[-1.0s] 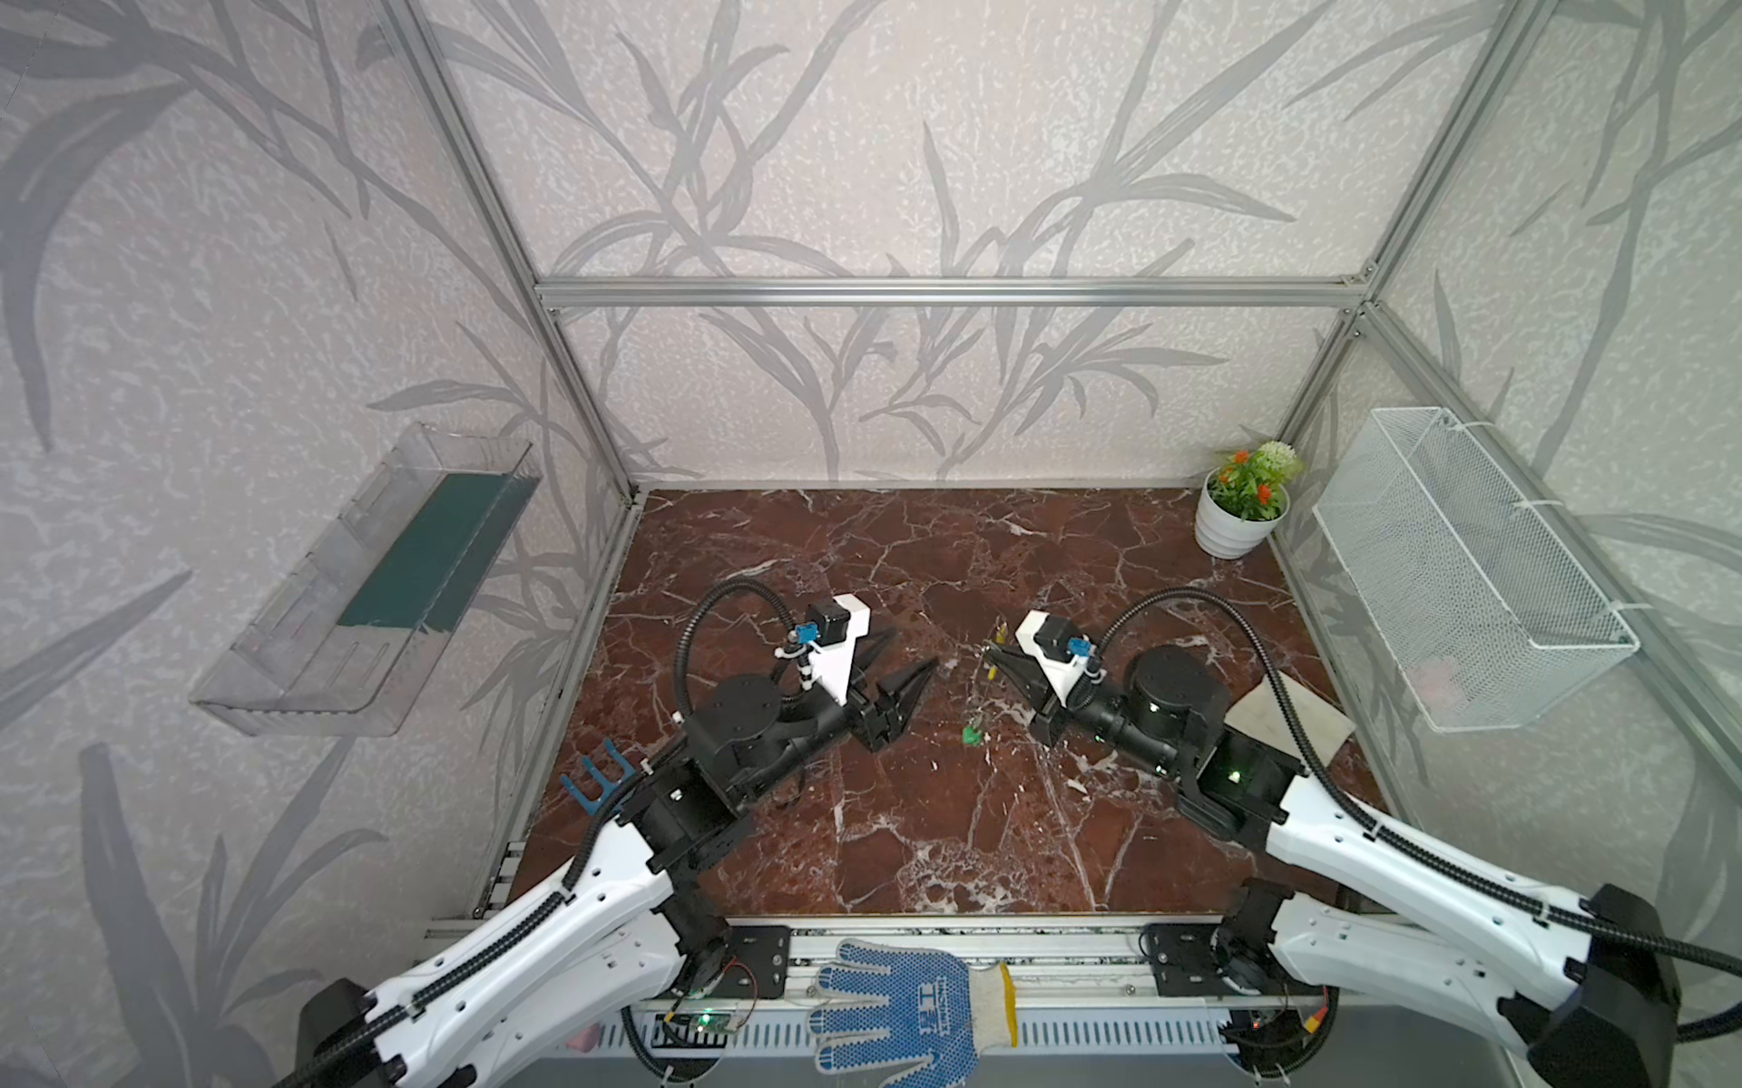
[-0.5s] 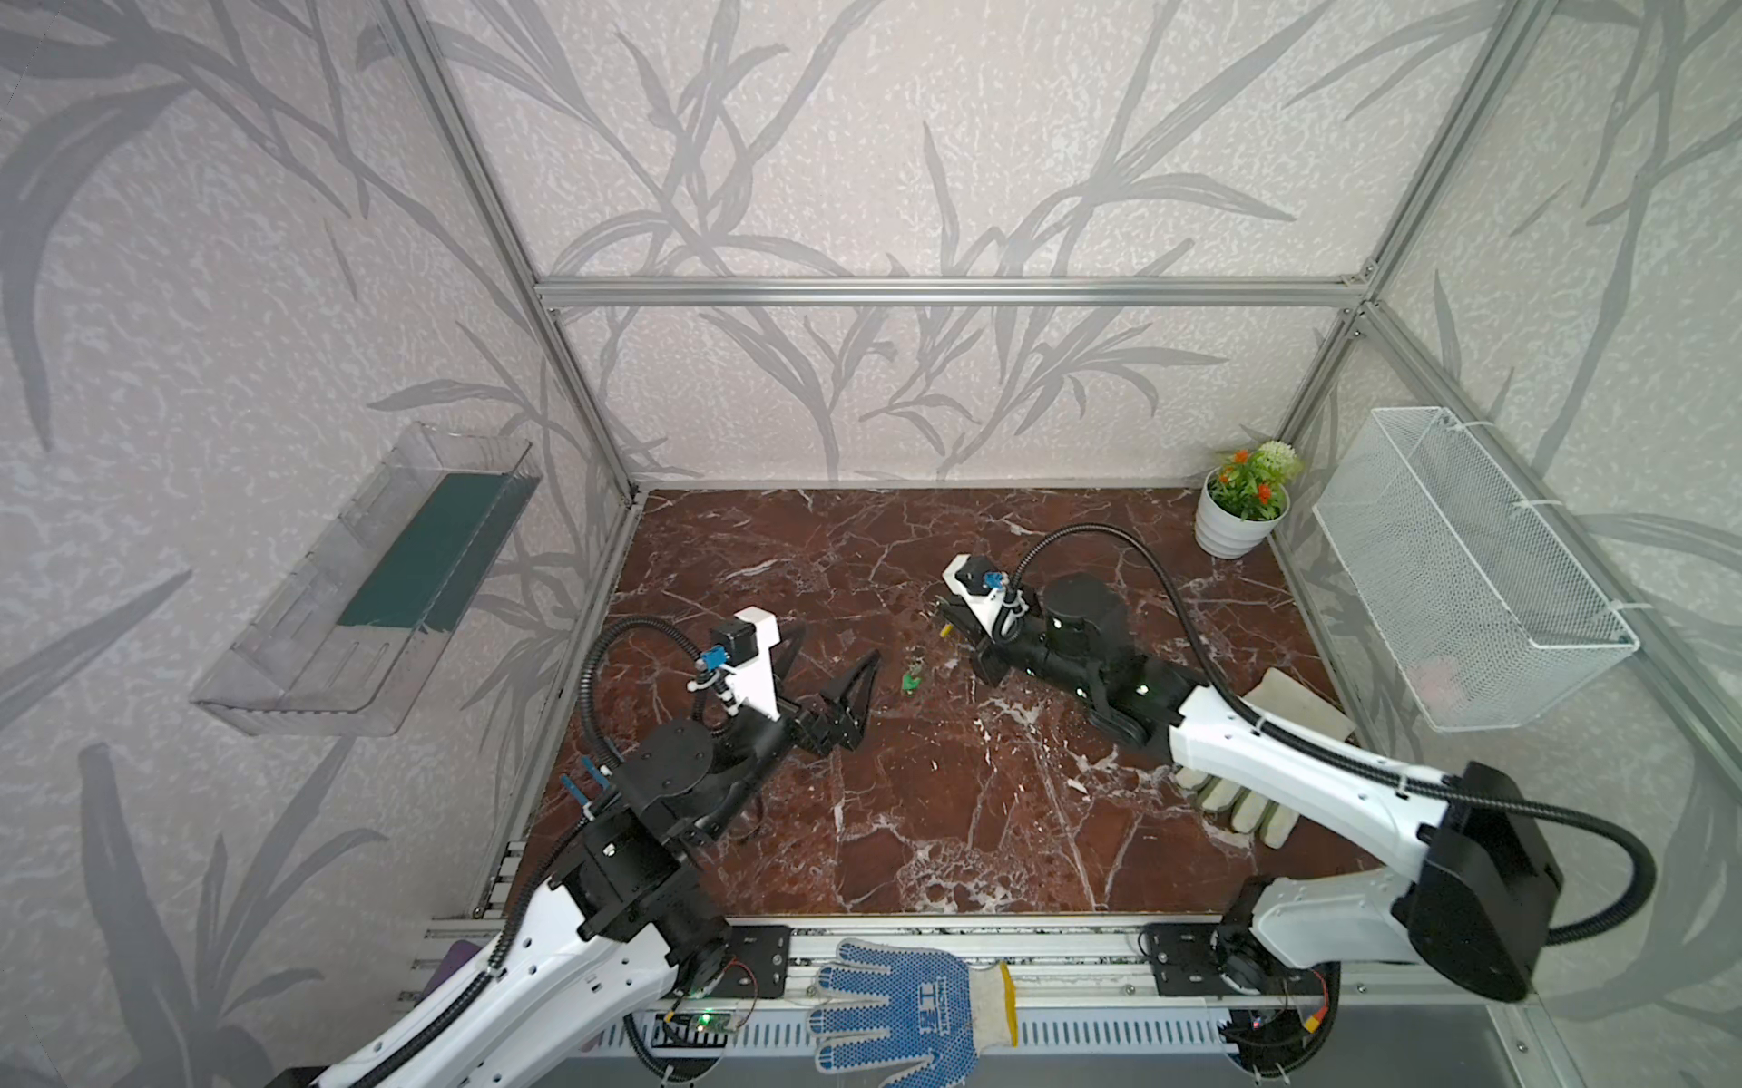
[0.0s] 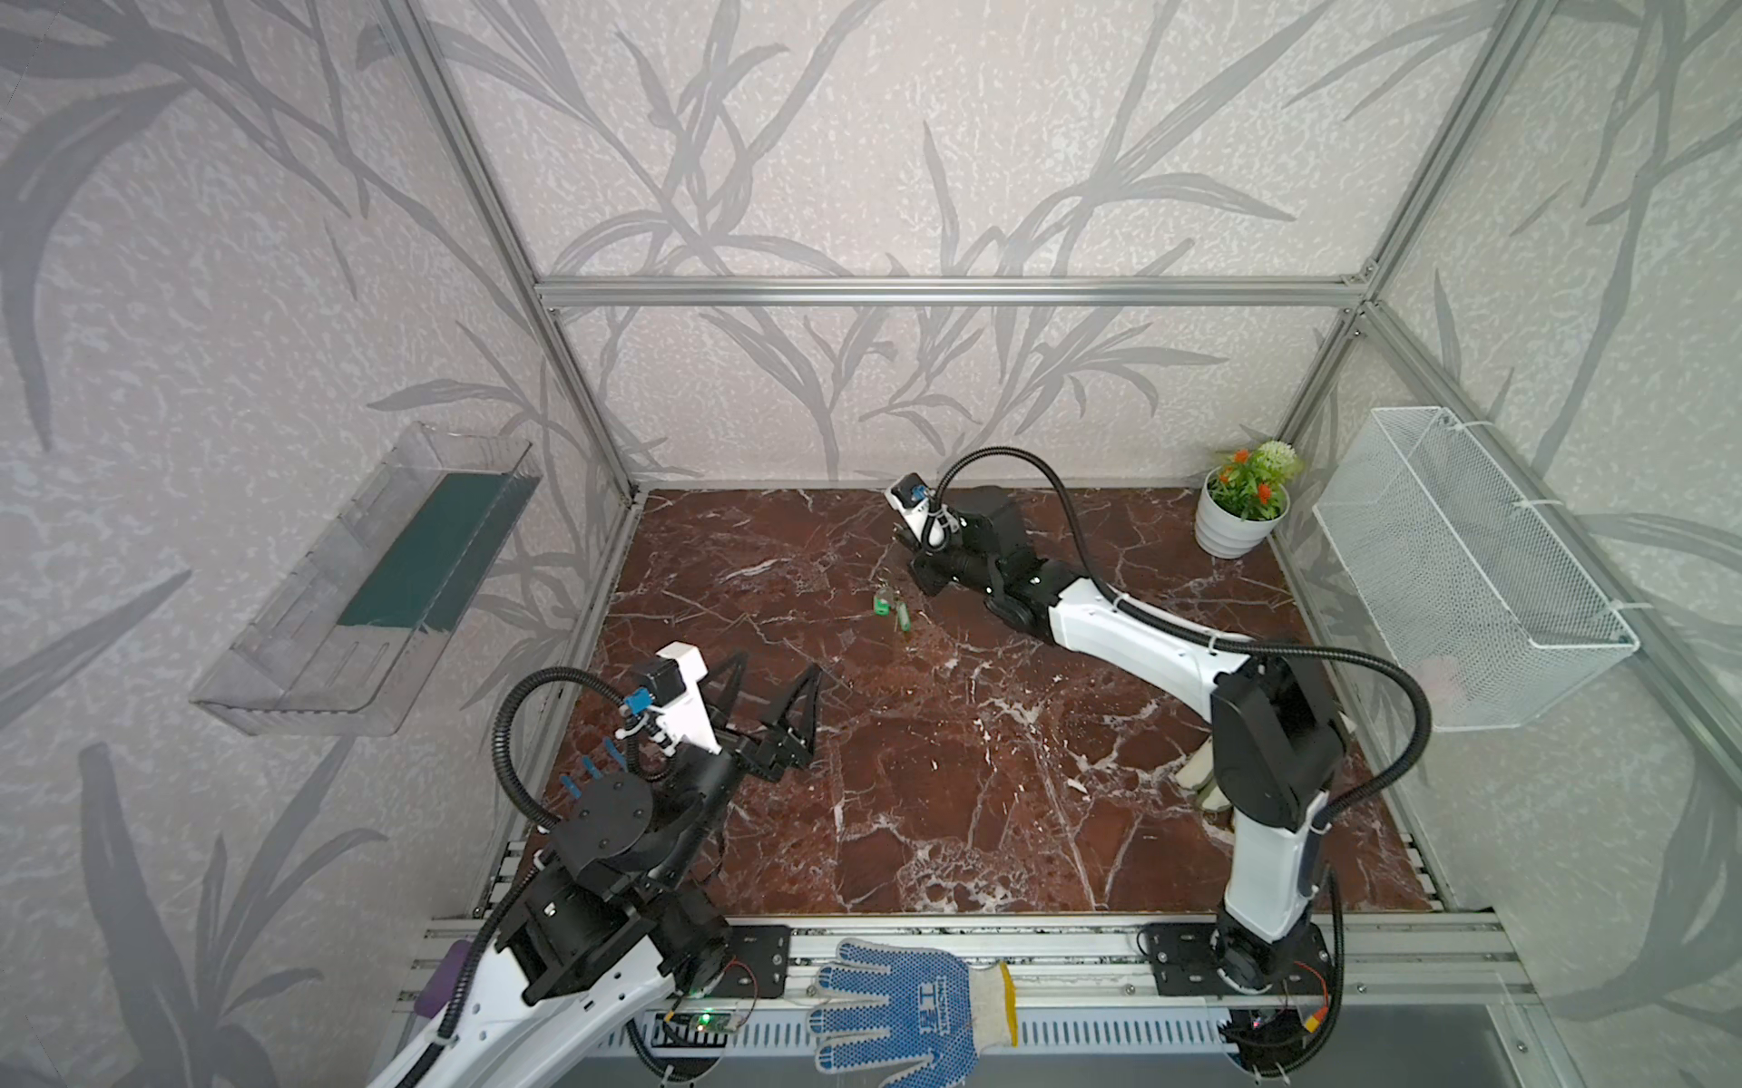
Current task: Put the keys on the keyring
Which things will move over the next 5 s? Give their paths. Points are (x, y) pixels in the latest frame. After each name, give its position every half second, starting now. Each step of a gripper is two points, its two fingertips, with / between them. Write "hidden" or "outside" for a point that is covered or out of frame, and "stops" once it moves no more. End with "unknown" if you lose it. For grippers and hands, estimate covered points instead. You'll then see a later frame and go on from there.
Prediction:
keyring with green-tagged keys: (896, 582) (888, 582) (890, 595) (901, 620) (921, 656) (938, 676) stops
robot's left gripper: (753, 651)/(818, 667) (758, 659)/(823, 675) (762, 661)/(826, 678) (762, 662)/(827, 679) (764, 661)/(829, 678) (764, 661)/(829, 678) (765, 662)/(830, 678) (767, 661)/(833, 674) (744, 663)/(821, 656) (684, 640)/(763, 628) (663, 662)/(731, 652)
robot's right gripper: (896, 533)/(897, 532) (880, 525)/(881, 525) (897, 589)/(898, 588) (914, 619)/(914, 618) (943, 678)/(944, 677) (982, 720)/(982, 719) (994, 732)/(1000, 727) (1020, 745)/(1035, 733) (1048, 707)/(1099, 684) (1097, 650)/(1170, 640) (1119, 654)/(1188, 647)

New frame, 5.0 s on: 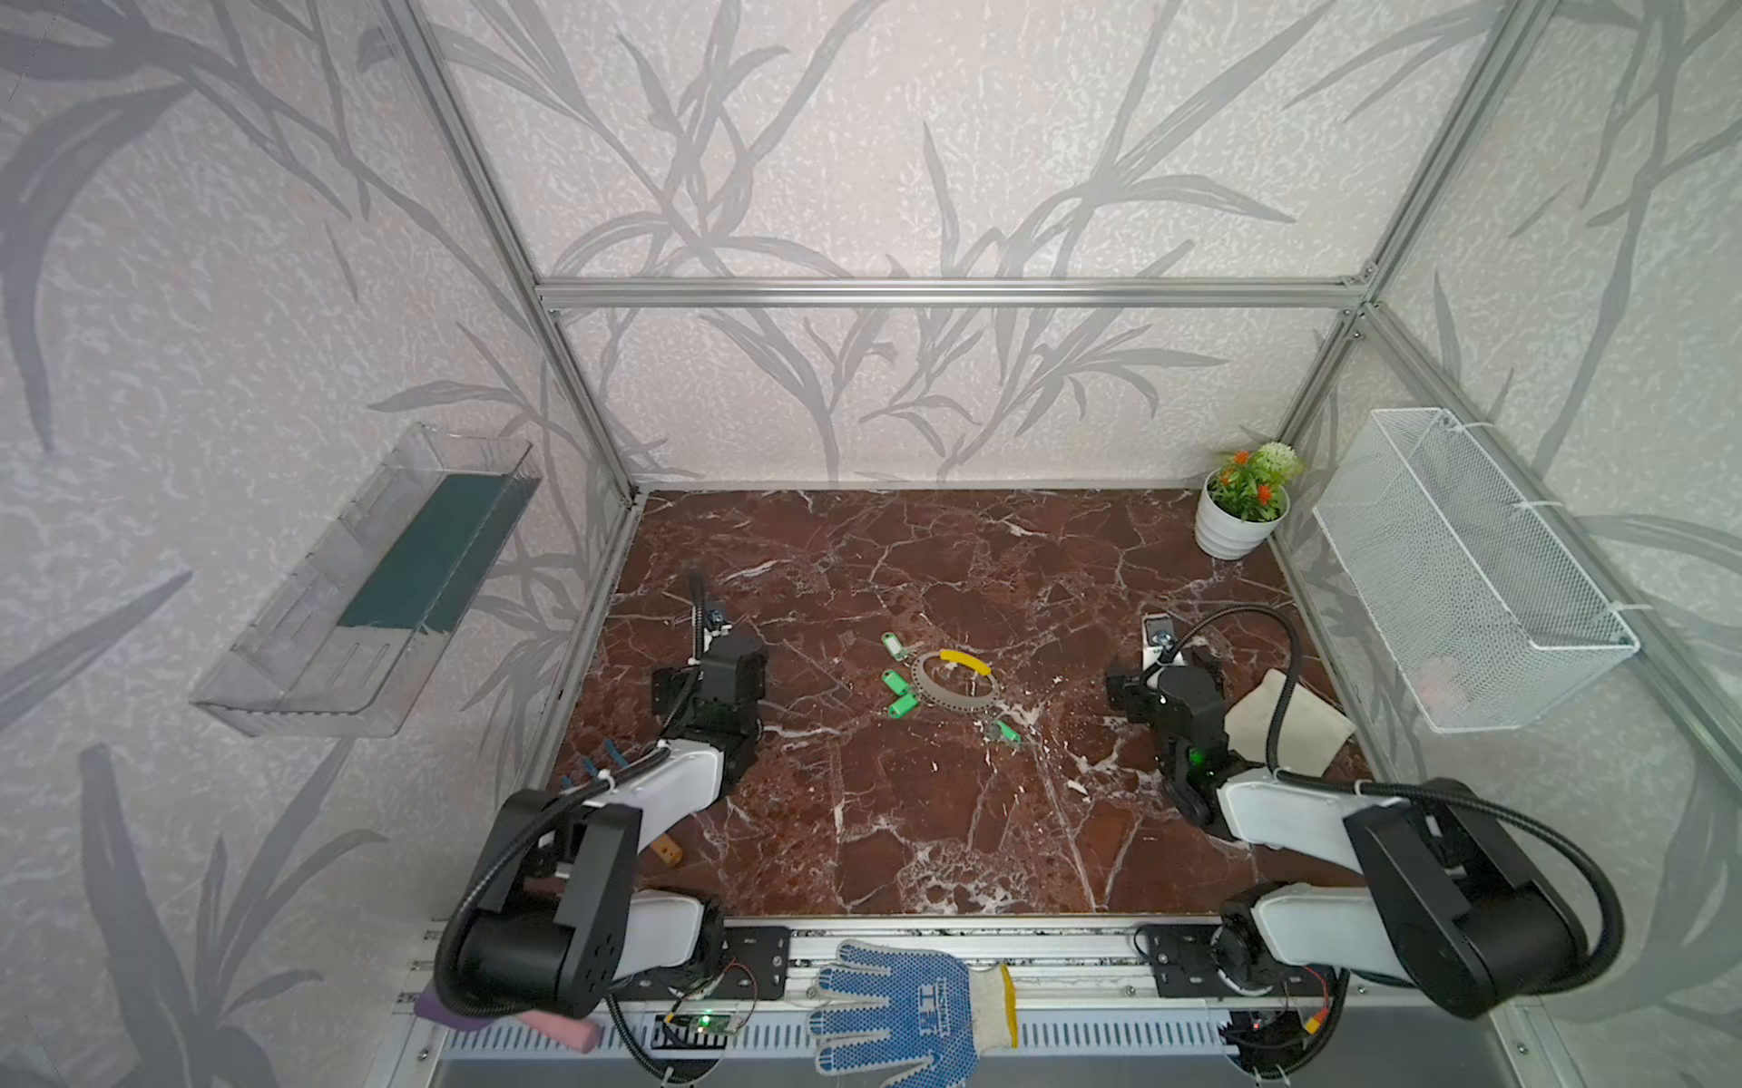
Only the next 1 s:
robot's left gripper: (663, 662)/(731, 652) (672, 637)/(738, 625) (685, 634)/(750, 624)

